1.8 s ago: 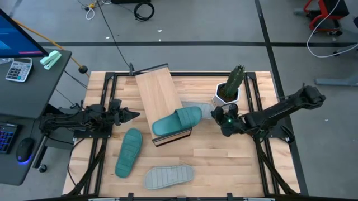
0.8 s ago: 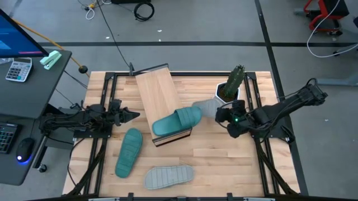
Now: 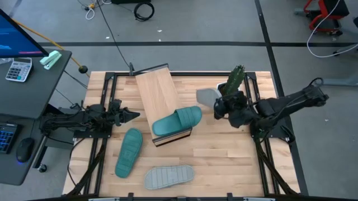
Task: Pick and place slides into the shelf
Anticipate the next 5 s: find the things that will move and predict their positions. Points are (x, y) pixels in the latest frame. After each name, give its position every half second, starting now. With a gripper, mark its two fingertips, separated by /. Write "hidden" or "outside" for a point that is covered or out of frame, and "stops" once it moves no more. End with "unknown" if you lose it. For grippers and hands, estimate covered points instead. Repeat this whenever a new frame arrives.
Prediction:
light grey slide sandal: (211, 99) (206, 78) (189, 82) (171, 87) (155, 92) (143, 87) (140, 89) (138, 87) (134, 88) stops
robot's left gripper: (139, 114)/(139, 115) (139, 114)/(139, 115) (138, 112)/(137, 113) (123, 102)/(120, 103) (114, 94)/(108, 98) (114, 93)/(109, 99) (115, 92)/(110, 99) (115, 92)/(110, 99) (114, 93)/(111, 97) stops
robot's right gripper: (217, 98)/(218, 98) (216, 80)/(217, 79) (215, 79)/(215, 78) (194, 83)/(193, 82) (178, 85)/(177, 84) (166, 82)/(165, 81) (161, 83)/(161, 82) (158, 82)/(158, 81) (155, 83)/(155, 82) (156, 84)/(155, 80) (158, 84)/(157, 77)

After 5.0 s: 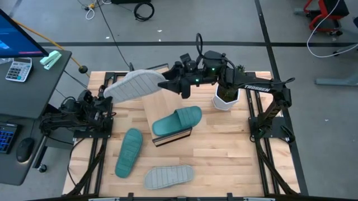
light grey slide sandal: (135, 86) (133, 80) (133, 77) (139, 80) (140, 79) (130, 72) (135, 79) (143, 83) (148, 80) (151, 86) (154, 91)
robot's left gripper: (113, 93)/(112, 96) (111, 91)/(111, 94) (112, 90)/(112, 93) (116, 90)/(116, 93) (117, 81)/(118, 84) (116, 77)/(117, 79) (124, 76)/(126, 78) (133, 80)/(135, 82) (137, 79)/(138, 81) (141, 82)/(142, 84) (143, 86)/(144, 88)
robot's right gripper: (158, 84)/(157, 77) (163, 78)/(161, 70) (171, 70)/(169, 61) (170, 76)/(170, 68) (172, 78)/(173, 68) (175, 84)/(175, 71) (177, 89)/(177, 75) (177, 87)/(176, 72) (177, 87)/(176, 73) (171, 86)/(170, 70) (167, 91)/(165, 77)

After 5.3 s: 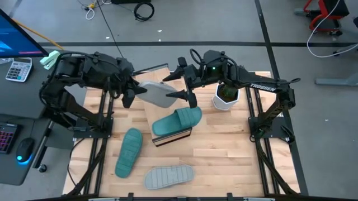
light grey slide sandal: (156, 94) (161, 99) (160, 93) (158, 86) (156, 83) (159, 82) (161, 82) (160, 80) (159, 79) (158, 78) (160, 76)
robot's left gripper: (146, 89)/(147, 91) (151, 93)/(152, 95) (152, 90)/(152, 93) (150, 86)/(150, 89) (142, 83)/(142, 86) (140, 87)/(140, 90) (145, 90)/(146, 93) (145, 88)/(146, 91) (143, 85)/(143, 87) (141, 84)/(141, 86) (144, 83)/(145, 85)
robot's right gripper: (166, 94)/(163, 80) (160, 98)/(156, 85) (164, 96)/(161, 83) (178, 83)/(178, 70) (181, 80)/(181, 68) (179, 78)/(180, 68) (178, 77)/(180, 68) (177, 78)/(179, 70) stops

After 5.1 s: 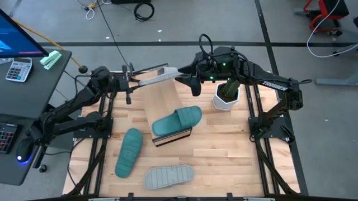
light grey slide sandal: (161, 76) (159, 74) (156, 75) (153, 78) (152, 80) (151, 80) (153, 85) (154, 90) stops
robot's left gripper: (145, 81)/(145, 84) (146, 82)/(146, 84) (139, 81)/(140, 83) (138, 85)/(138, 88) (137, 85)/(138, 90) (137, 86)/(138, 91) (138, 89)/(139, 95) (138, 91)/(138, 97) (121, 108)/(121, 112) (120, 118)/(123, 120) (126, 125)/(128, 127)
robot's right gripper: (175, 79)/(178, 71) (175, 78)/(178, 71) (175, 79)/(178, 71) (175, 79)/(178, 71) (175, 79)/(178, 71) (175, 79)/(178, 71) (175, 80)/(178, 72) (177, 86)/(180, 77) (181, 93)/(182, 84) (184, 98)/(185, 89) (185, 104)/(186, 95)

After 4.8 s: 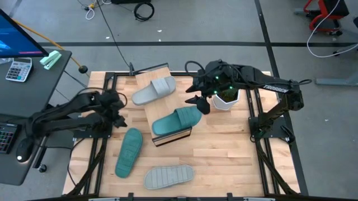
teal slide sandal: (129, 153) (129, 153) (129, 153) (130, 154) (132, 155) (133, 156) (133, 157) (133, 156) (134, 157) (133, 153) (129, 143)
robot's left gripper: (124, 123)/(127, 126) (126, 128)/(128, 130) (129, 131)/(132, 133) (131, 133)/(134, 135) (135, 137)/(136, 138) (136, 138)/(137, 139) (135, 139)/(138, 142) (137, 140)/(140, 142) (139, 141)/(142, 144) (142, 144)/(142, 145) (130, 139)/(130, 140)

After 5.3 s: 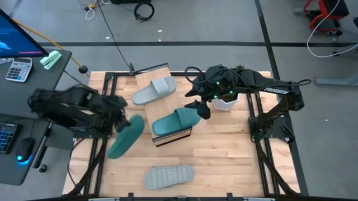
teal slide sandal: (126, 137) (134, 114) (153, 95) (156, 90) (160, 87) (162, 86) (165, 89) (157, 88) (157, 89) (159, 91) (160, 92)
robot's left gripper: (130, 123)/(130, 124) (135, 102)/(136, 103) (154, 86)/(155, 87) (159, 83)/(160, 84) (162, 79)/(162, 80) (164, 76)/(165, 77) (168, 80)/(169, 81) (159, 79)/(160, 80) (161, 85)/(162, 86) (164, 87)/(165, 89) (166, 85)/(168, 87)
robot's right gripper: (185, 107)/(185, 97) (192, 116)/(191, 105) (201, 118)/(200, 106) (211, 115)/(211, 104) (227, 110)/(227, 105) (245, 112)/(245, 112) (249, 110)/(249, 110) (248, 108)/(248, 108) (247, 107)/(247, 107) (246, 108)/(246, 107) (245, 108)/(245, 108)

